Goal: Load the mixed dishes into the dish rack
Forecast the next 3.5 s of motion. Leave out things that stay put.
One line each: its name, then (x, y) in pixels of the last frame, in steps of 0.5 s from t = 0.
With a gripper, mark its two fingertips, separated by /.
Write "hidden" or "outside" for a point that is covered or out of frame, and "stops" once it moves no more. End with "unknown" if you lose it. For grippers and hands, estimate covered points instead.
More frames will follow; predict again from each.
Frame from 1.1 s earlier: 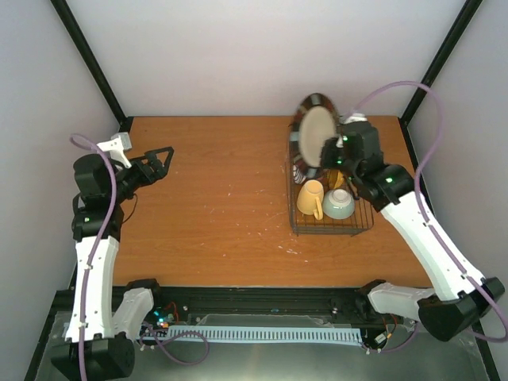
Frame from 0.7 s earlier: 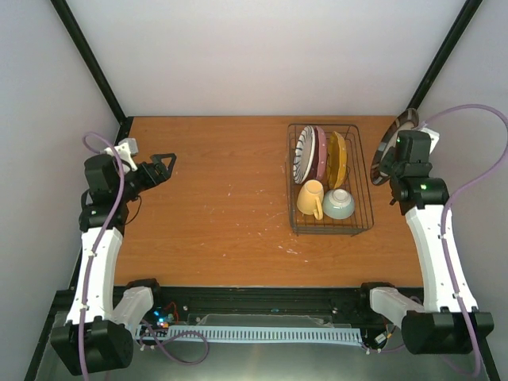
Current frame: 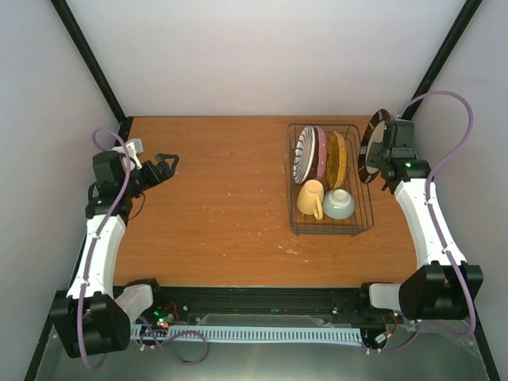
dark-rimmed cream plate: (375, 146) (364, 148) (357, 152) (352, 155) stops
robot's left gripper: (158, 168)/(178, 158) (160, 168)/(180, 158) (161, 169)/(181, 160) (161, 169)/(181, 161) (161, 169)/(181, 161) (167, 175)/(185, 166) stops
robot's right gripper: (384, 151)/(388, 152) (375, 151)/(379, 151) (367, 153)/(371, 153) (360, 159)/(366, 159) (352, 145)/(377, 148) (364, 121)/(400, 128) (345, 185)/(374, 190) (346, 203)/(373, 208)

